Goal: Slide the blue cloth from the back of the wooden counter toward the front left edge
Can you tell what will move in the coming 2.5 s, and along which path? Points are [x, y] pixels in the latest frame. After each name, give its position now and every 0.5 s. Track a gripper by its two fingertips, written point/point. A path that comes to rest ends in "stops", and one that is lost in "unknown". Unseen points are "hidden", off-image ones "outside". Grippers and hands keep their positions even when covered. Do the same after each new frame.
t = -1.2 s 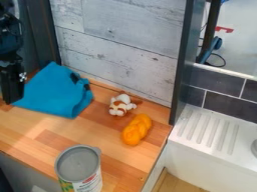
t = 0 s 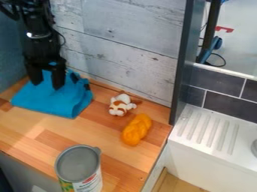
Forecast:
blue folded cloth: [55, 92] [55, 92] [50, 100] [38, 119] [30, 126] [24, 130]
black robot gripper: [37, 84]/[58, 88] [43, 91]/[64, 95] [41, 103]/[61, 108] [26, 123]/[45, 130] [19, 128]/[37, 134] [14, 129]/[32, 135]

